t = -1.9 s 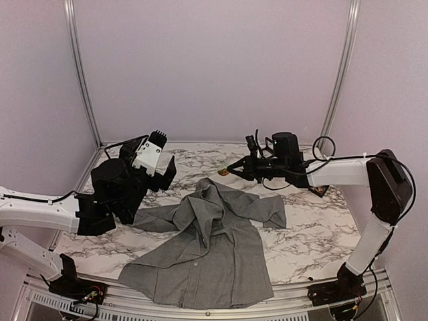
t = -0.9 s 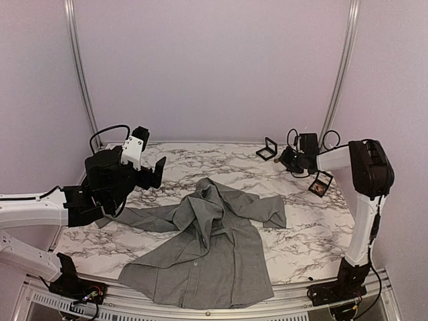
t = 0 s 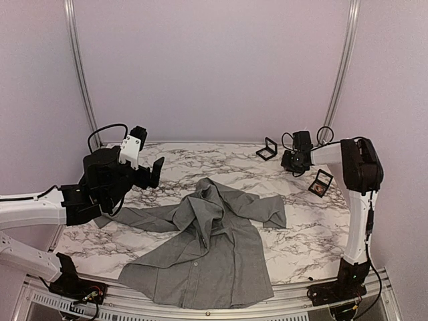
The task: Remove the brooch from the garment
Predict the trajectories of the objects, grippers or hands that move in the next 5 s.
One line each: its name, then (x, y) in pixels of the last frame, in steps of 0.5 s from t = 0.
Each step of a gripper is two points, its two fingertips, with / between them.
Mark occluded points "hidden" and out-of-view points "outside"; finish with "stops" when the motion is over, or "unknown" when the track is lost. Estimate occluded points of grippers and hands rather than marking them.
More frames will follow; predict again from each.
robot's right gripper: (288, 163)/(288, 163) (293, 167)/(293, 167) (304, 170)/(304, 170) (307, 167)/(307, 167) (307, 163)/(307, 163) (307, 162)/(307, 162) (308, 161)/(308, 161) (310, 158)/(310, 158) (328, 151)/(328, 151) (326, 160)/(326, 160) (318, 161)/(318, 161)

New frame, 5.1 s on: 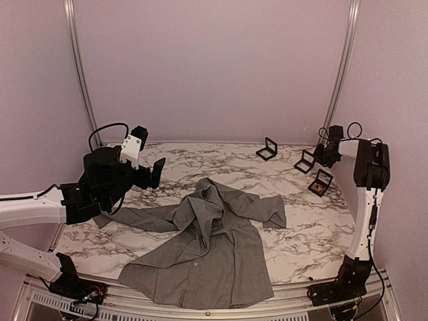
round yellow-brown brooch: hidden hidden hidden hidden (292, 160) hidden (290, 167) hidden (277, 165) (281, 170) (286, 167)
black hinged display box: (305, 162) (288, 161) (288, 160) (288, 160) (289, 160) (292, 160) (285, 162) (285, 162) (287, 162) (289, 162) (291, 161)
robot's right gripper: (315, 160)/(315, 160) (299, 159)/(299, 159) (304, 148)/(304, 148) (284, 153)/(284, 153) (295, 157)/(295, 157) (300, 159)/(300, 159) (291, 164)/(291, 164) (284, 157)/(284, 157) (277, 163)/(277, 163) (282, 166)/(282, 166) (298, 170)/(298, 170)

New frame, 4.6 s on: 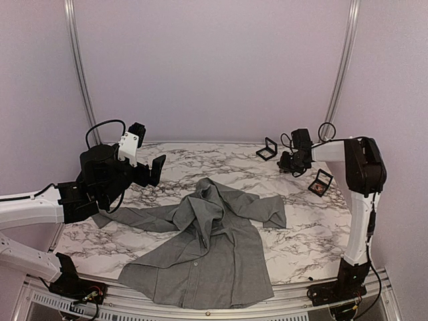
round yellow-brown brooch: (282, 171) (288, 166) (293, 162) (293, 162) (293, 162) (292, 164) (290, 164) hidden hidden (290, 164) (290, 164)
robot's left gripper: (136, 145)/(165, 157) (137, 146)/(166, 158) (138, 147)/(166, 159) (137, 146)/(165, 157) (136, 146)/(165, 158) (136, 146)/(165, 158) (141, 147)/(169, 155) (147, 167)/(172, 168) (154, 204)/(175, 202) (159, 215)/(180, 214) (157, 216)/(176, 213)
robot's right gripper: (284, 167)/(285, 167) (299, 170)/(299, 170) (294, 159)/(294, 159) (293, 158)/(293, 158) (292, 159)/(292, 160) (291, 157)/(296, 161) (289, 152)/(297, 157) (244, 167)/(255, 167) (216, 213)/(228, 208) (208, 238)/(221, 231) (198, 232)/(201, 230)

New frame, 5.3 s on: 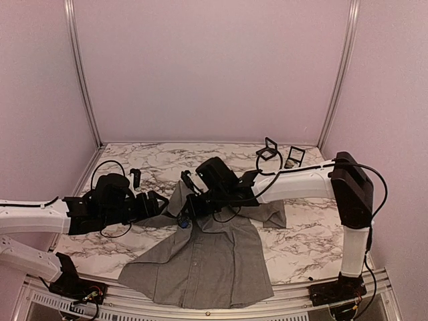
grey button-up shirt: (203, 247) (202, 232) (204, 225) stops
round blue brooch with white back: (183, 223) (188, 195) (184, 209) (184, 210) (183, 209) (183, 210) (183, 211) (183, 211) (183, 210) (186, 197) (187, 199)
robot's left gripper: (152, 208)/(168, 202) (171, 188)/(182, 181) (173, 199)/(177, 195) (171, 208)/(176, 203) (171, 211)/(175, 204) (171, 214)/(174, 207) (173, 212)/(174, 210) (176, 215)/(176, 215) (178, 209)/(178, 209) (181, 198)/(181, 198) (185, 192)/(185, 191)
robot's right gripper: (183, 212)/(183, 212) (199, 161)/(199, 161) (178, 200)/(180, 200) (181, 206)/(181, 206) (181, 205)/(181, 205) (176, 205)/(176, 205) (175, 208)/(175, 208) (177, 212)/(177, 212) (182, 206)/(182, 206) (188, 192)/(189, 192) (193, 187)/(193, 187)

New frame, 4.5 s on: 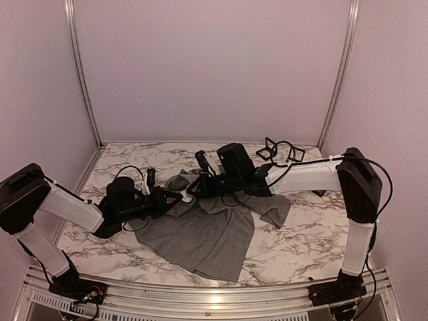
round blue brooch with white back: (186, 196) (188, 199) (189, 202) (188, 207) (187, 209) (188, 211) (188, 211) (187, 211) (188, 212) (189, 211) (189, 204)
robot's left gripper: (182, 197)/(182, 197) (185, 191)/(186, 191) (183, 192)/(187, 186) (175, 205)/(180, 199) (176, 213)/(180, 205) (182, 212)/(183, 208) (183, 209)/(183, 209) (181, 215)/(184, 205) (185, 216)/(186, 208) (187, 214)/(187, 213) (187, 205)/(187, 205)
robot's right gripper: (188, 191)/(189, 191) (193, 187)/(193, 187) (188, 197)/(188, 197) (187, 204)/(187, 204) (187, 203)/(187, 203) (187, 204)/(187, 204) (188, 204)/(188, 204) (188, 205)/(188, 205) (187, 206)/(187, 206) (187, 205)/(187, 205) (191, 199)/(191, 199)

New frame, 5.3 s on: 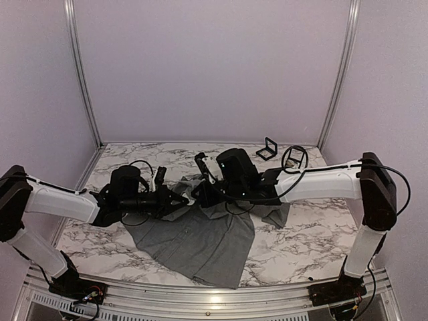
round blue brooch with white back: (189, 200) (186, 193) (174, 182) (175, 187) (176, 193) (177, 197) (178, 197) (178, 195) (178, 194) (178, 186) (178, 179)
robot's left gripper: (187, 201)/(187, 201) (185, 195)/(185, 194) (172, 184)/(172, 184) (168, 183)/(169, 183) (167, 186)/(171, 181) (166, 198)/(171, 190) (171, 203)/(174, 194) (174, 198)/(174, 198) (174, 194)/(174, 193) (171, 181)/(171, 181) (176, 179)/(176, 179)
robot's right gripper: (193, 194)/(193, 194) (191, 192)/(191, 192) (180, 182)/(180, 182) (178, 181)/(178, 181) (182, 188)/(182, 188) (182, 193)/(182, 193) (182, 194)/(182, 194) (182, 195)/(182, 195) (185, 193)/(185, 193) (181, 187)/(185, 190) (181, 180)/(183, 184)

